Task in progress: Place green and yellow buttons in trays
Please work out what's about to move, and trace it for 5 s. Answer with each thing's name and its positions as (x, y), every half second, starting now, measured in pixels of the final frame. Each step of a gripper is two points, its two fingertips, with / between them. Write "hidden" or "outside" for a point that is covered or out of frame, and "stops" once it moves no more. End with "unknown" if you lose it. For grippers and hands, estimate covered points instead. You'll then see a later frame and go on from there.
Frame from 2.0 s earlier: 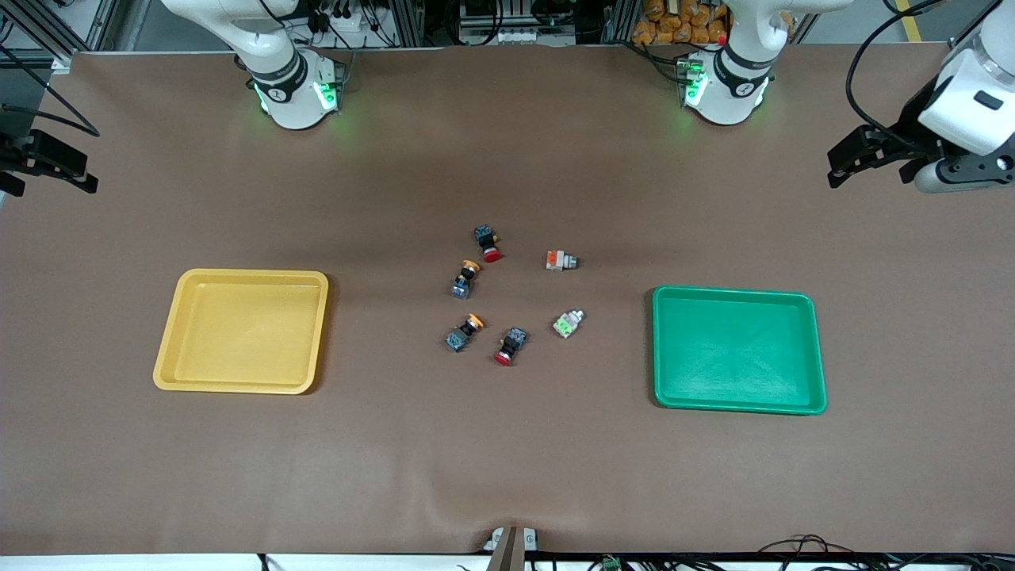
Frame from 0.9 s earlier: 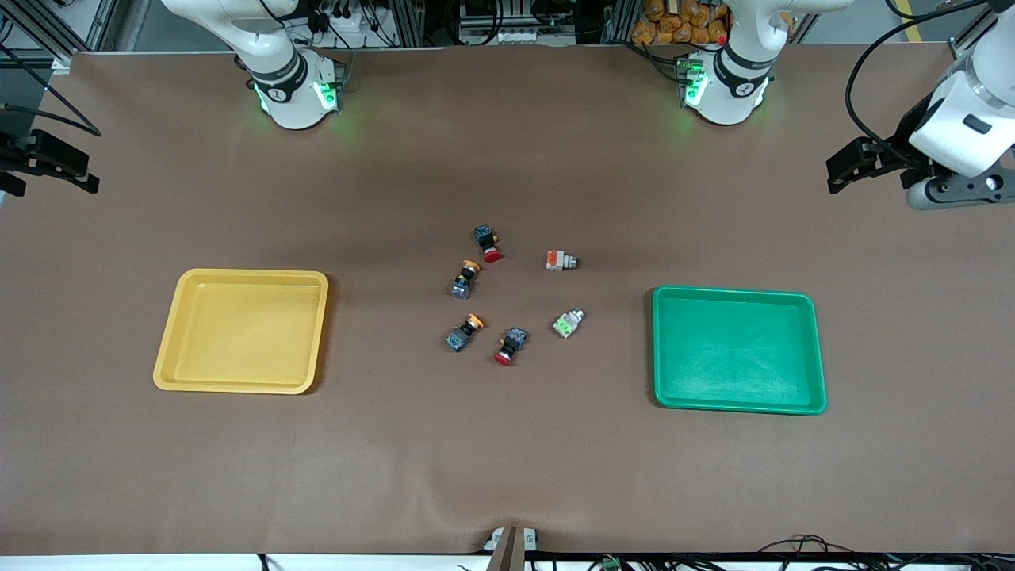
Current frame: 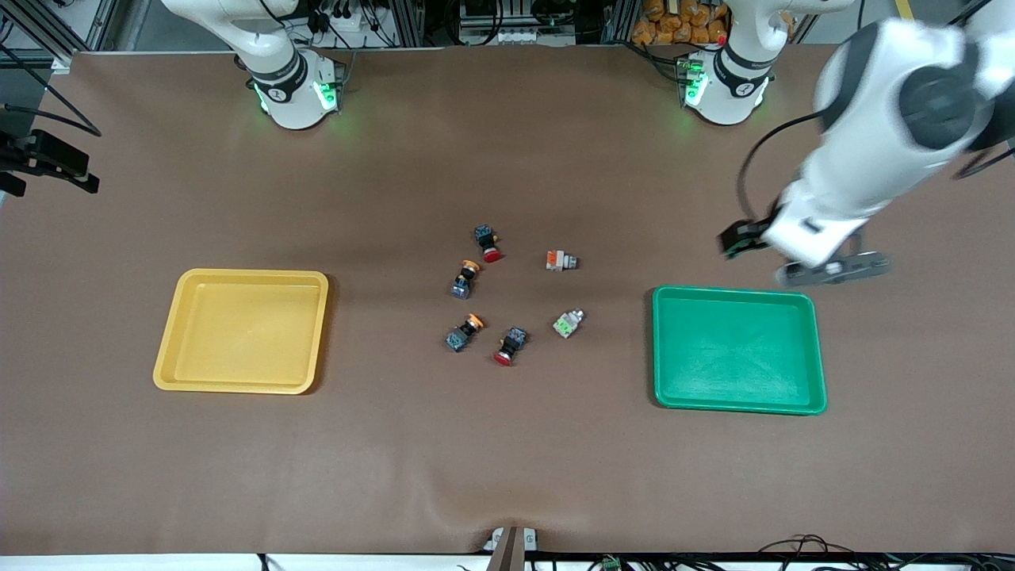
green and white button: (568, 324) (568, 324) (568, 324) hidden hidden hidden (574, 335) (643, 346) (715, 350) (747, 347) (741, 351)
robot's left gripper: (730, 256)/(786, 248) (615, 299)/(656, 279) (570, 318)/(603, 290) (559, 331)/(587, 302) (554, 334)/(583, 306) (558, 338)/(585, 311) (565, 342)/(583, 323) (630, 369)/(647, 346) (727, 371)/(745, 347) (745, 357)/(763, 335) (744, 354)/(771, 321)
robot's right gripper: (28, 191)/(95, 187) (27, 191)/(95, 187) (25, 192)/(93, 189) (64, 242)/(125, 239) (90, 262)/(148, 259) (146, 255)/(195, 265) (233, 261)/(277, 285) (311, 278)/(353, 303) (386, 288)/(427, 306) (421, 291)/(457, 306) (430, 291)/(461, 304)

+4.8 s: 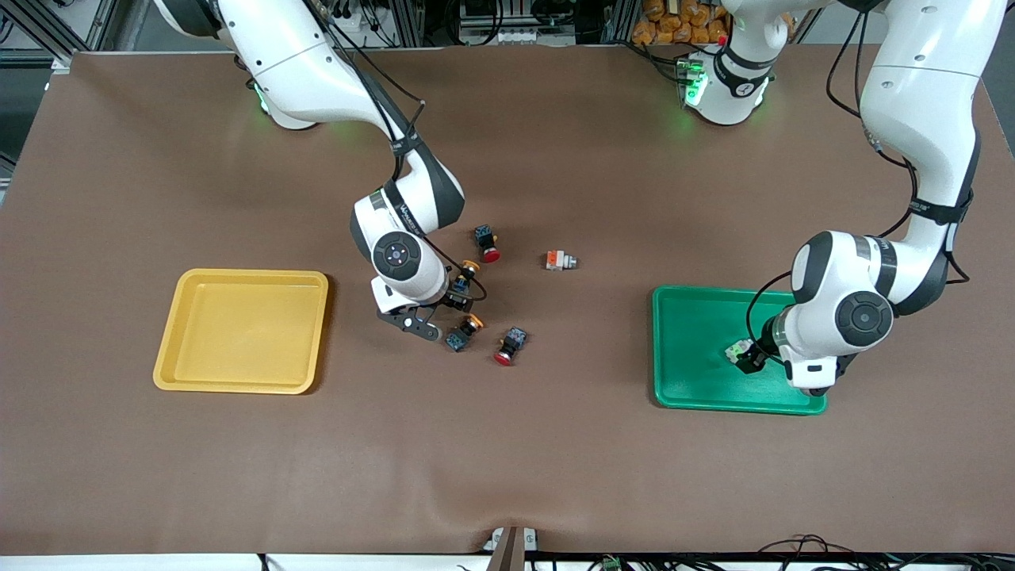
orange and white button: (561, 260) (561, 260) (561, 260) hidden hidden hidden hidden hidden hidden hidden (699, 336)
yellow-capped button: (465, 279) (465, 279) (462, 280) (382, 288) (303, 297) (231, 306) (229, 320) (228, 327) hidden hidden (228, 327)
robot's left gripper: (744, 359)/(770, 327) (703, 339)/(733, 305) (601, 301)/(629, 267) (563, 280)/(583, 246) (551, 273)/(567, 239) (551, 269)/(560, 248) (560, 279)/(567, 264) (618, 330)/(626, 313) (693, 347)/(703, 331) (696, 341)/(708, 322) (703, 356)/(725, 318)
robot's right gripper: (428, 292)/(460, 305) (442, 289)/(463, 298) (451, 289)/(464, 294) (397, 284)/(412, 290) (311, 283)/(327, 290) (210, 328)/(227, 331) (218, 342)/(233, 343) (204, 340)/(244, 343) (225, 323)/(267, 324) (316, 313)/(357, 328) (393, 329)/(427, 353)

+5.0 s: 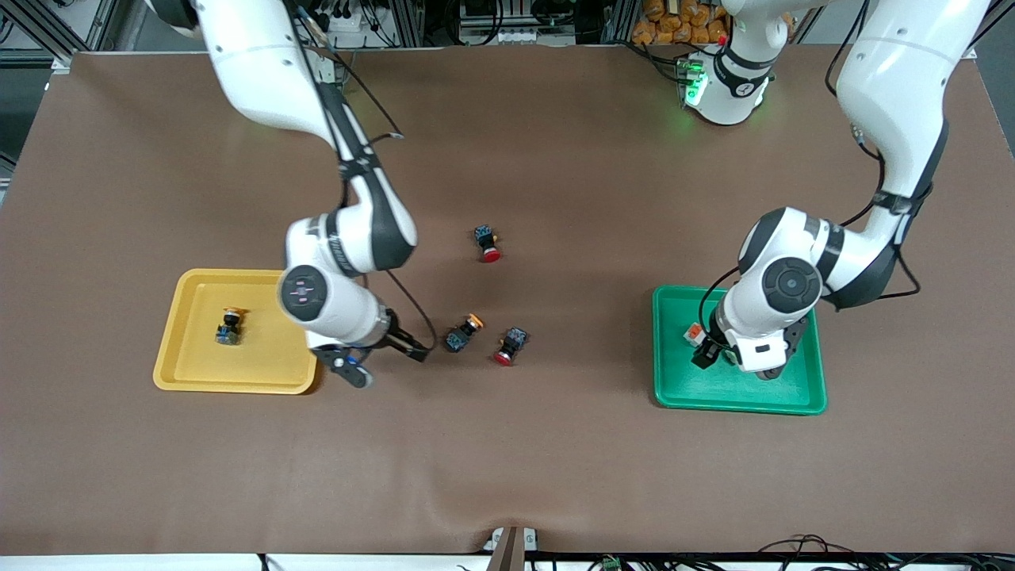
yellow-capped button: (465, 332) (465, 332) (458, 331) (421, 330) (329, 335) (277, 340) stops
robot's left gripper: (702, 355)/(723, 318) (732, 352)/(753, 311) (752, 367)/(773, 324) (782, 376)/(807, 332) (799, 376)/(825, 334) (803, 376)/(832, 335) (839, 360)/(876, 322) (860, 324)/(914, 295) (874, 319)/(940, 301) (867, 277)/(942, 265) (909, 221)/(981, 213)
robot's right gripper: (389, 328)/(423, 352) (430, 337)/(459, 363) (453, 335)/(470, 348) (414, 338)/(429, 348) (309, 348)/(329, 353) (263, 347)/(282, 349) (264, 343)/(293, 346) (232, 338)/(273, 342) (144, 340)/(191, 343) (84, 329)/(140, 330) (10, 262)/(70, 263)

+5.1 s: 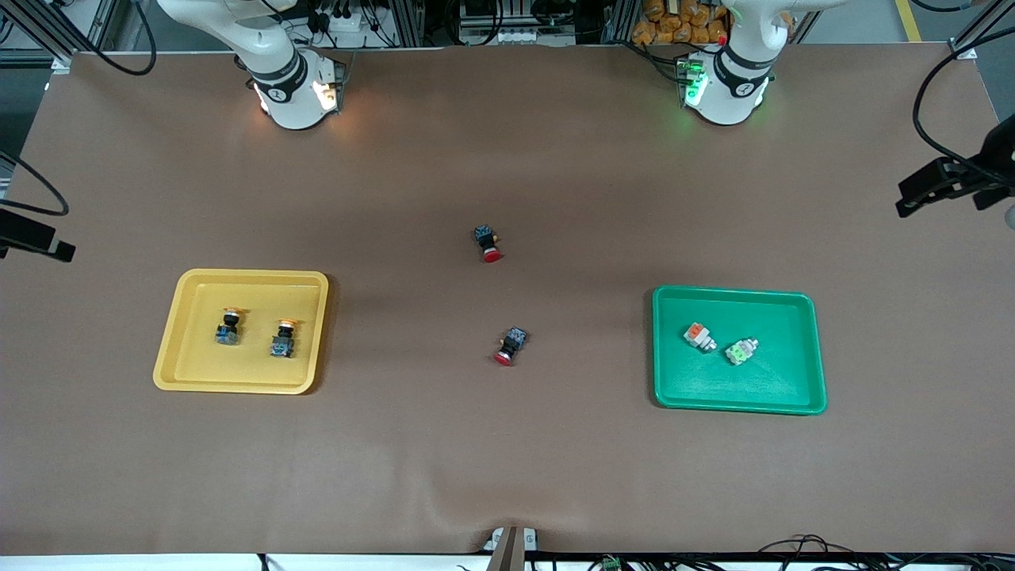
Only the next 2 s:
robot's left gripper: (902, 214)/(972, 206) (869, 205)/(937, 199) (845, 187)/(911, 180) stops
robot's right gripper: (10, 251)/(71, 254) (39, 219)/(102, 223) (34, 192)/(95, 198) (8, 187)/(77, 195) (17, 188)/(83, 195)

